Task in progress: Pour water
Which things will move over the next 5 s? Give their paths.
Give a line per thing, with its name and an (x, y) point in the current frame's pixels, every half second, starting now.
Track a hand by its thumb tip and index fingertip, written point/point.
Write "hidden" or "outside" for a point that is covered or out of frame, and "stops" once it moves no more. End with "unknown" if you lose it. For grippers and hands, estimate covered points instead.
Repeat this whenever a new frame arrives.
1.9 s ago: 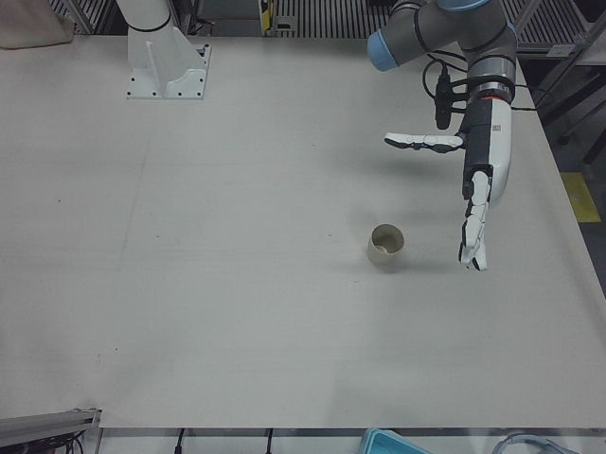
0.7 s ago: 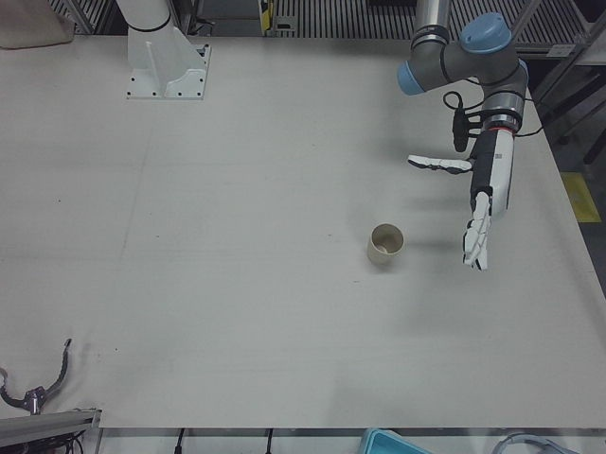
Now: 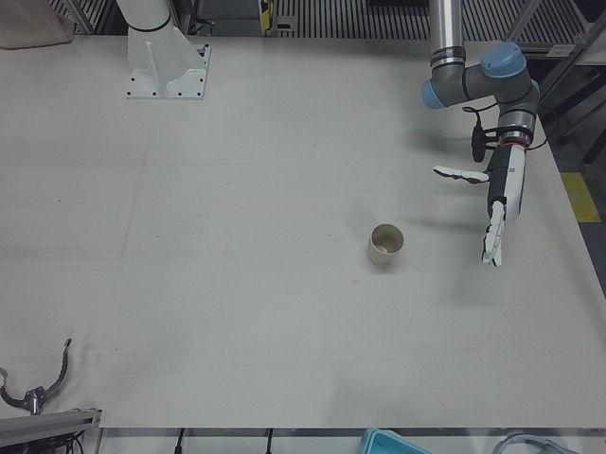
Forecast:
beige cup: (385, 244) (385, 244) (385, 244) (383, 244) (380, 243) (377, 243) (378, 241) (380, 239) (382, 235) (385, 232) (386, 228)
right robot hand: (434, 169)/(484, 260) (420, 179)/(461, 265) (405, 189)/(439, 270) (390, 198)/(416, 273) (375, 206)/(392, 274) (359, 214)/(369, 276) (359, 215)/(369, 264) (360, 216)/(369, 252) (363, 217)/(373, 247) (366, 219)/(376, 242) (367, 218)/(378, 238)

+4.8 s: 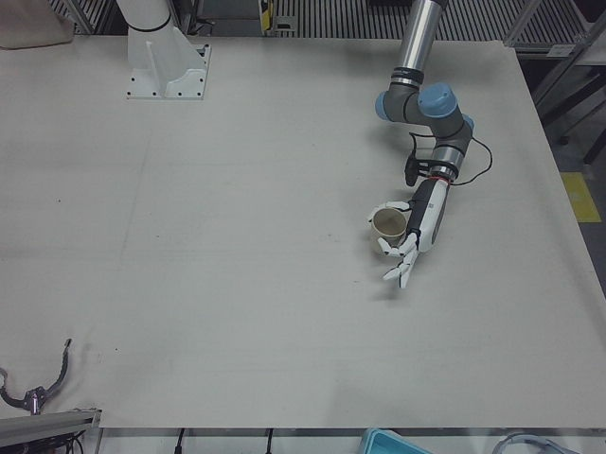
beige cup: (387, 230) (385, 226) (383, 226) (381, 227) (381, 227) (381, 227) (382, 227) (384, 227) (387, 227) (384, 226) (296, 229)
right robot hand: (368, 219)/(379, 239) (366, 216)/(377, 237) (363, 215)/(375, 237) (361, 216)/(373, 238) (360, 217)/(373, 239) (360, 217)/(373, 239) (361, 217)/(374, 239) (363, 217)/(375, 239) (366, 216)/(379, 239) (363, 216)/(376, 240) (279, 217)/(282, 242)

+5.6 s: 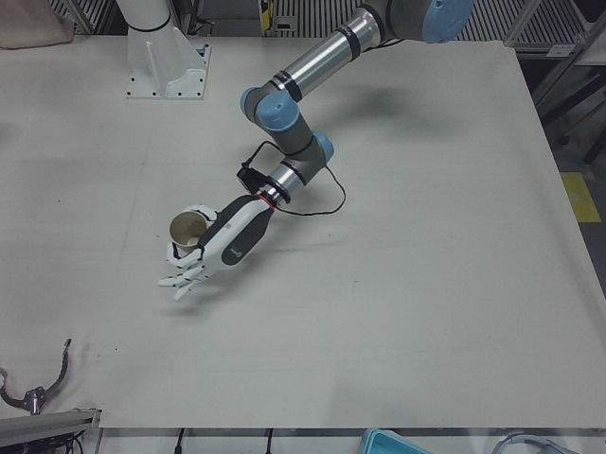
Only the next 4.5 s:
beige cup: (190, 233) (138, 208) (85, 184) (84, 184) (87, 186) (112, 197) (167, 219) (232, 237) (356, 228) (441, 221)
right robot hand: (178, 218)/(169, 245) (128, 194)/(114, 220) (79, 170)/(59, 194) (78, 170)/(58, 194) (79, 171)/(60, 195) (103, 181)/(86, 206) (156, 202)/(144, 231) (218, 219)/(213, 250) (337, 215)/(346, 243) (419, 212)/(437, 237)

